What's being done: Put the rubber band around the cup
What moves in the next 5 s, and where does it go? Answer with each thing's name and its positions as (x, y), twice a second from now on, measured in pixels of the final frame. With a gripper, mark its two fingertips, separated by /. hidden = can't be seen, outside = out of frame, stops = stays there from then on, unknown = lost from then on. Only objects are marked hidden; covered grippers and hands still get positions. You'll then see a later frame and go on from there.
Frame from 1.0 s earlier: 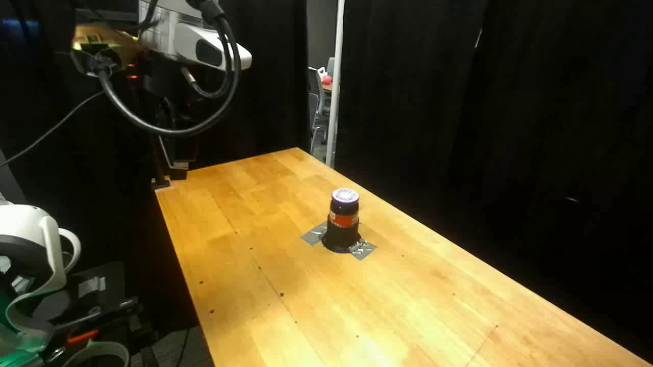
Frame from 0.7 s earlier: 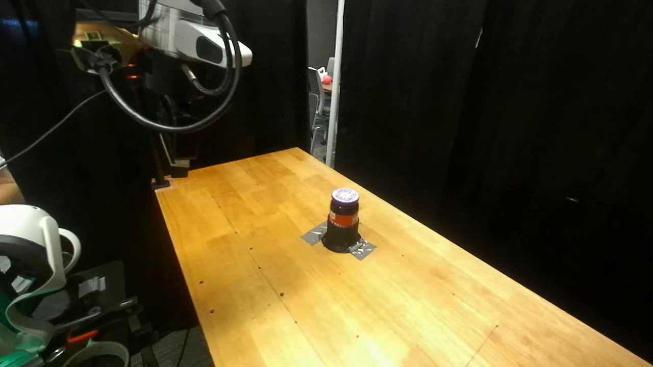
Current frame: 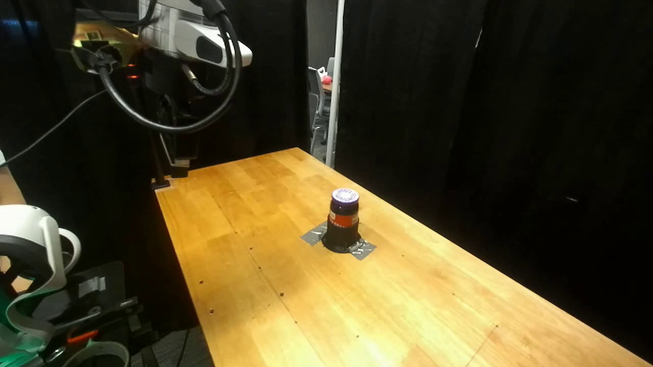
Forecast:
thin rubber band: (174, 156) (174, 156) (183, 156) (221, 156) (280, 161) (328, 168) (346, 179) (353, 192) (346, 200) (334, 202) (331, 205)
gripper: (181, 175)/(171, 148) (181, 175)/(171, 148) (181, 176)/(170, 149) (233, 171)/(217, 148) (300, 169)/(278, 156) (341, 180)/(319, 167) (364, 192)/(343, 178) (367, 206)/(348, 189) (358, 216)/(341, 197) (338, 219)/(322, 199) (335, 225)/(320, 204)

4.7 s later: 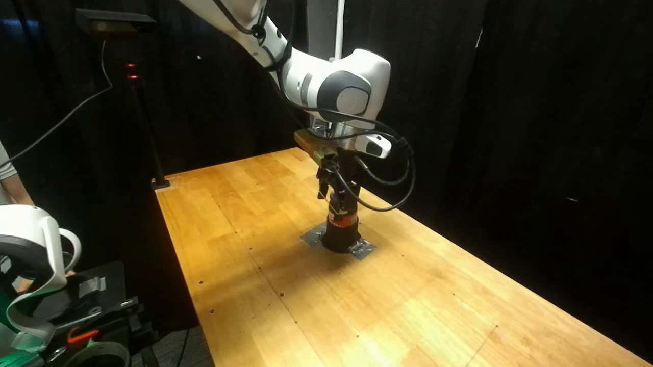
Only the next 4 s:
thin rubber band: (330, 203) (331, 206) (333, 208) (335, 209) (335, 208) (340, 208) stops
gripper: (337, 220)/(321, 199) (335, 227)/(320, 206) (326, 229)/(316, 214) (310, 221)/(308, 219) (308, 210)/(306, 207) (314, 210)/(311, 207) (314, 205)/(312, 202) (321, 201)/(318, 198) (325, 204)/(318, 194)

